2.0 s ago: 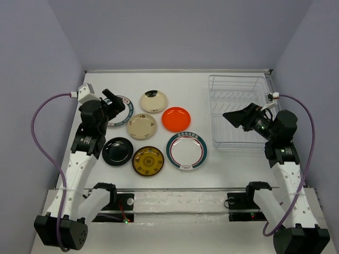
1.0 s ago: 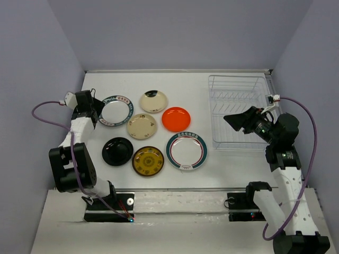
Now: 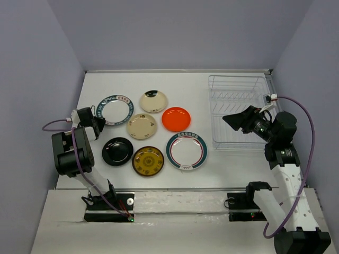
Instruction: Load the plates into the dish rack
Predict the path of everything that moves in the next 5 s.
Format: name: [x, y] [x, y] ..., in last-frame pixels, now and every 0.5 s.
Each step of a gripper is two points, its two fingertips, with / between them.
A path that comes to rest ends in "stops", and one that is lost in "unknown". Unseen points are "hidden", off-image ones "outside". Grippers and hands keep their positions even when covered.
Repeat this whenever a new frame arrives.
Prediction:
white plate with lettered teal rim: [115, 110] [107, 98] [138, 77] [180, 105] [195, 103] [255, 74] [269, 77] [267, 83] [266, 88] [261, 95] [261, 96]
robot's left gripper: [103, 122]/[103, 121] [93, 107]/[93, 107] [118, 86]/[118, 86] [158, 103]/[158, 103] [155, 111]/[167, 113] [147, 118]/[160, 124] [151, 123]/[163, 133] [151, 125]/[164, 135] [152, 125]/[164, 135] [151, 125]/[164, 134] [142, 121]/[158, 125]
robot's right gripper: [223, 117]/[230, 117] [215, 118]/[220, 119] [196, 110]/[205, 109] [194, 107]/[203, 107] [209, 99]/[209, 99] [266, 74]/[267, 74] [282, 75]/[282, 75] [279, 80]/[279, 80] [278, 84]/[279, 84] [268, 91]/[278, 91] [269, 70]/[285, 75]

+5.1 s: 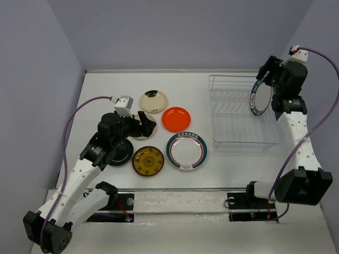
yellow patterned plate: [148, 161] [148, 161] [148, 161] [150, 157] [150, 157] [150, 157] [147, 160] [172, 131] [211, 84] hidden hidden
robot's left gripper: [139, 121]/[155, 122] [125, 114]/[139, 112] [116, 109]/[133, 108] [116, 109]/[134, 109] [117, 109]/[134, 109] [117, 109]/[134, 109] [117, 109]/[134, 109] [117, 109]/[134, 109] [124, 111]/[141, 114] [131, 115]/[148, 121] [130, 116]/[147, 121]
robot's right gripper: [261, 68]/[275, 72] [172, 130]/[176, 128] [148, 149]/[154, 146] [150, 153]/[155, 150] [152, 146]/[158, 142] [155, 148]/[160, 144] [156, 150]/[157, 149] [157, 141]/[157, 141] [254, 78]/[254, 78] [271, 82]/[271, 82] [266, 85]/[266, 85]

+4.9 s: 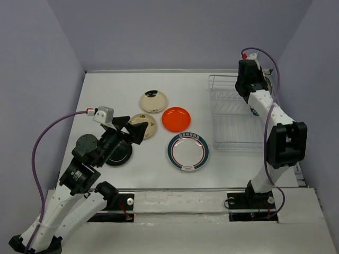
black plate: [117, 151] [117, 151] [117, 151] [117, 151] [117, 151] [118, 150] [131, 131] [145, 112] [199, 95] [239, 93] [246, 96]
robot's left gripper: [130, 116]/[148, 121] [130, 116]/[147, 121] [129, 116]/[147, 120] [120, 113]/[139, 115] [111, 113]/[131, 112] [112, 113]/[131, 112] [112, 113]/[131, 112] [111, 114]/[130, 113] [113, 114]/[132, 113] stops
robot's right gripper: [268, 84]/[268, 84] [259, 93]/[259, 93] [250, 91]/[265, 91] [169, 113]/[174, 113] [133, 147]/[140, 147] [125, 149]/[130, 150] [129, 150]/[129, 150] [162, 112]/[162, 112] [265, 84]/[265, 84] [265, 87]/[265, 87] [262, 90]/[262, 90]

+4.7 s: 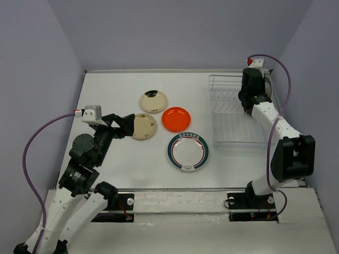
black plate: [246, 93] [246, 97] [246, 100] stops
beige plate with small motifs: [142, 126] [142, 126] [142, 126] [142, 126] [142, 126] [142, 126] [137, 119] [143, 118] [164, 120] [200, 103] [246, 82]
robot's left gripper: [115, 113]/[134, 113] [116, 113]/[135, 113] [119, 115]/[136, 111] [124, 115]/[139, 109] [121, 129]/[131, 120] [127, 132]/[131, 129] [126, 127]/[126, 127] [125, 120]/[125, 120] [148, 123]/[148, 123] [137, 110]/[152, 112] [130, 117]/[147, 120]
robot's right gripper: [265, 88]/[265, 88] [259, 92]/[259, 92] [253, 96]/[257, 96] [248, 83]/[260, 85] [211, 110]/[220, 109] [208, 113]/[215, 112] [200, 118]/[208, 116] [176, 127]/[186, 124] [172, 123]/[175, 123] [222, 91]/[222, 91] [256, 84]/[256, 84]

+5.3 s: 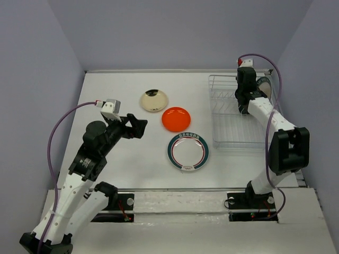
white plate with green and red rings: [188, 151] [188, 151] [188, 151] [188, 151] [189, 151] [178, 152] [179, 141] [178, 134] [191, 108] hidden hidden
robot's left gripper: [129, 117]/[146, 120] [134, 120]/[151, 122] [148, 136]/[163, 136] [162, 153]/[173, 154] [172, 150]/[173, 150] [164, 146]/[164, 146] [159, 133]/[159, 133] [155, 127]/[166, 130] [138, 119]/[157, 122] [135, 121]/[154, 124] [135, 121]/[153, 123]
robot's right gripper: [254, 88]/[254, 88] [245, 93]/[251, 93] [241, 89]/[256, 90] [222, 101]/[234, 102] [210, 115]/[221, 115] [200, 123]/[212, 121] [192, 134]/[201, 129] [191, 131]/[191, 131] [239, 78]/[239, 78] [257, 77]/[257, 77] [251, 84]/[251, 84]

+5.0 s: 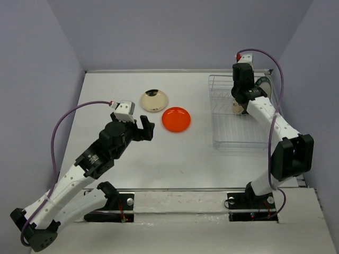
cream plate with dark patch: [154, 101] [154, 101] [154, 101] [154, 101] [154, 101] [154, 101] [155, 100] [152, 101] [152, 83] [179, 99] [196, 97]
robot's left gripper: [135, 121]/[153, 123] [136, 120]/[154, 122] [143, 118]/[160, 115] [132, 112]/[146, 104] [137, 109]/[146, 101] [141, 106]/[146, 102] [142, 107]/[145, 104] [144, 104]/[144, 104] [139, 88]/[139, 88] [164, 100]/[164, 100] [165, 105]/[174, 103]
robot's right gripper: [251, 84]/[251, 84] [245, 95]/[245, 95] [237, 96]/[252, 97] [236, 85]/[255, 88] [226, 98]/[239, 99] [218, 106]/[228, 106] [217, 107]/[226, 106] [214, 109]/[224, 108] [190, 112]/[201, 110] [189, 105]/[201, 104] [201, 97]/[201, 97]

